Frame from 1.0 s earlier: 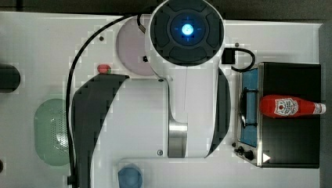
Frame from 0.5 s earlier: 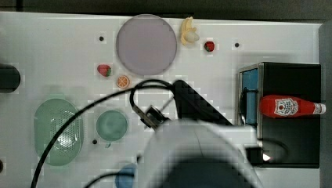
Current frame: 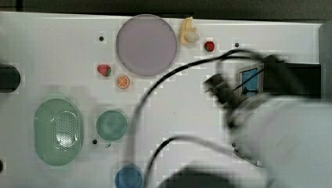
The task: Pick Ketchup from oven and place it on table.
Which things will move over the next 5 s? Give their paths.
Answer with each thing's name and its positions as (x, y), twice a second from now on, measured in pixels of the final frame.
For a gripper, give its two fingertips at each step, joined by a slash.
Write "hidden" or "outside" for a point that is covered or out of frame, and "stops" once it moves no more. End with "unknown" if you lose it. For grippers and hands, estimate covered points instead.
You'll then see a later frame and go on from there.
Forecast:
red ketchup bottle: hidden (290, 106) (290, 106) (290, 104) (291, 102) (291, 101) hidden hidden hidden hidden (180, 99)
gripper: (241, 125)/(216, 90) (288, 130)/(277, 100) (303, 119)/(298, 91) (293, 114)/(291, 88) (290, 113)/(290, 93) (290, 113)/(289, 93) (289, 102)/(280, 82) (243, 64)/(222, 49) (176, 86)/(156, 79) (167, 103)/(150, 96) (183, 108)/(169, 100)

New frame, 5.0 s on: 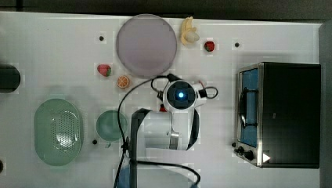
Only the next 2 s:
red ketchup bottle: (180, 99) (180, 104) hidden hidden (181, 106)
gripper: (183, 110)/(169, 102) (185, 119)/(167, 109) (188, 106)/(168, 90) (225, 98)/(199, 66) (229, 100)/(203, 66)

